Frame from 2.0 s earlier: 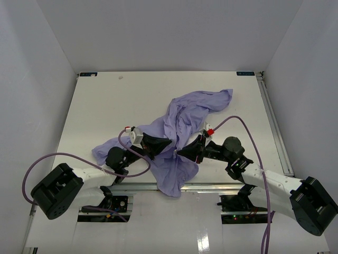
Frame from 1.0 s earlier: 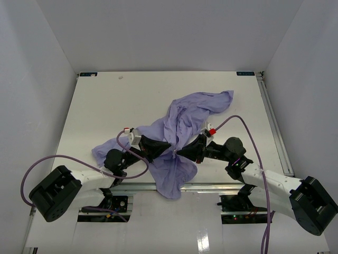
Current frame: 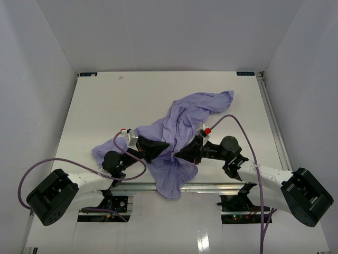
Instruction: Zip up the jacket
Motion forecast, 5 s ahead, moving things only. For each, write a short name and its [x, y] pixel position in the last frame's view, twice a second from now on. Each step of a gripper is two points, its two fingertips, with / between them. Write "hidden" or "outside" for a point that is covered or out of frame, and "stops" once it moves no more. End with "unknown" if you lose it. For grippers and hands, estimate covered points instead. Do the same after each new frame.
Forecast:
robot's left gripper: [169, 143]/[169, 143] [169, 146]/[169, 146] [168, 146]/[168, 146] [167, 144]/[167, 144] [167, 145]/[167, 145] [167, 145]/[167, 145] [167, 147]/[167, 147] [167, 149]/[167, 149] [166, 147]/[168, 153] stops

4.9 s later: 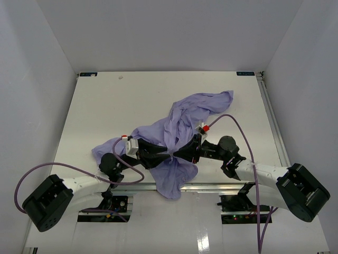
robot's left gripper: [169, 148]/[170, 154] [166, 144]/[169, 152] [168, 145]/[171, 153] [172, 151]/[172, 151] [171, 150]/[171, 150] [172, 151]/[172, 151] [173, 151]/[173, 151] [174, 152]/[174, 152] [175, 152]/[175, 152] [176, 151]/[176, 151] [173, 148]/[173, 148]
robot's right gripper: [173, 152]/[173, 152] [174, 152]/[174, 152] [174, 152]/[174, 152] [175, 151]/[175, 151] [176, 150]/[176, 150] [176, 150]/[176, 150] [177, 149]/[177, 149] [177, 148]/[177, 148] [177, 146]/[177, 146] [177, 145]/[177, 145] [177, 145]/[178, 143]

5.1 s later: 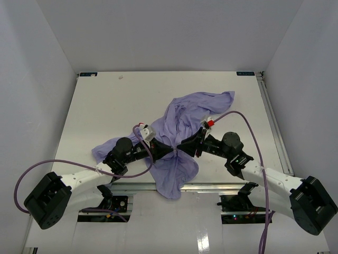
robot's right gripper: [177, 145]/[179, 142] [182, 145]/[186, 141] [175, 159]/[179, 154] [173, 154]/[179, 150] [171, 154]/[177, 151] [172, 153]/[175, 151] [175, 150]/[175, 150] [176, 147]/[176, 147] [177, 146]/[177, 146] stops

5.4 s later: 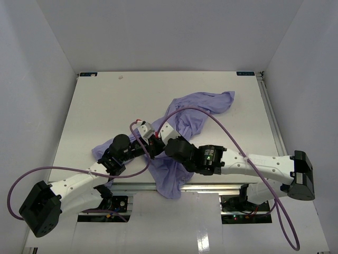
robot's left gripper: [171, 144]/[171, 144] [172, 143]/[172, 143] [172, 147]/[172, 147] [168, 150]/[168, 150] stops
robot's right gripper: [176, 141]/[176, 141] [174, 139]/[174, 139] [173, 132]/[173, 132] [173, 141]/[174, 139] [173, 156]/[176, 148] [171, 158]/[173, 147] [169, 160]/[172, 150] [170, 157]/[173, 149] [168, 155]/[170, 150] [171, 149]/[171, 149] [174, 145]/[174, 145]

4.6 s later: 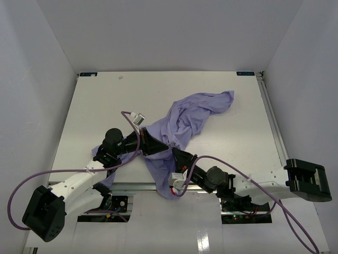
robot's right gripper: [172, 148]/[172, 148] [173, 145]/[173, 145] [171, 148]/[174, 143] [170, 143]/[175, 136] [172, 157]/[175, 150] [171, 154]/[173, 148] [173, 149]/[173, 149] [170, 145]/[170, 145] [170, 141]/[170, 139] [174, 127]/[183, 117] [180, 143]/[188, 135]

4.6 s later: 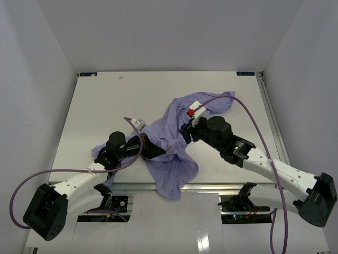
robot's right gripper: [177, 130]/[187, 121] [179, 144]/[188, 135] [177, 144]/[185, 138] [171, 149]/[178, 142] [167, 148]/[174, 142] [166, 155]/[175, 147] [166, 161]/[172, 153] [168, 163]/[176, 153] [164, 165]/[170, 154] [163, 163]/[167, 156] [163, 159]/[166, 155]

